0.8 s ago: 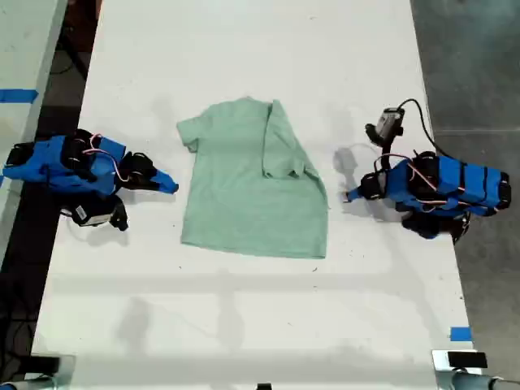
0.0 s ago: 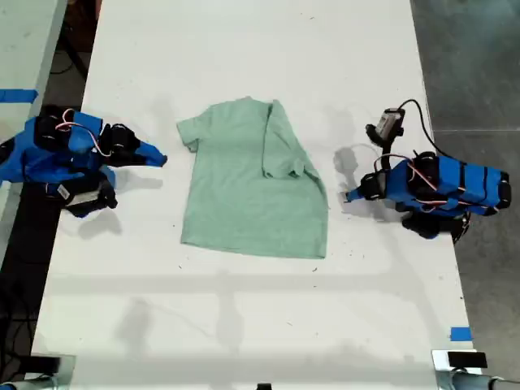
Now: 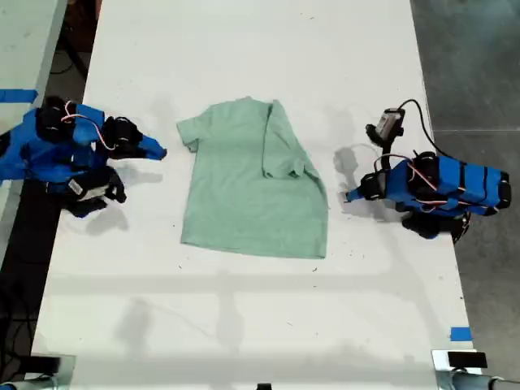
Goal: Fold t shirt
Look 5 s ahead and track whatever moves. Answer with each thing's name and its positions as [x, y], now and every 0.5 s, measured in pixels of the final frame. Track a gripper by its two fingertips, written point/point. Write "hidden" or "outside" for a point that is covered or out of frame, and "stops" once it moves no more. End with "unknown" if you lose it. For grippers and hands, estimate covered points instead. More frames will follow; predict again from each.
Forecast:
robot's left gripper: [167, 164]/[167, 164] [175, 100]/[182, 98] [183, 128]/[190, 128] [185, 124]/[185, 124] [215, 118]/[215, 118] [243, 143]/[243, 143] [250, 156]/[258, 156] [207, 98]/[207, 98] [172, 148]/[172, 148] [177, 169]/[177, 169] [177, 169]/[177, 169]

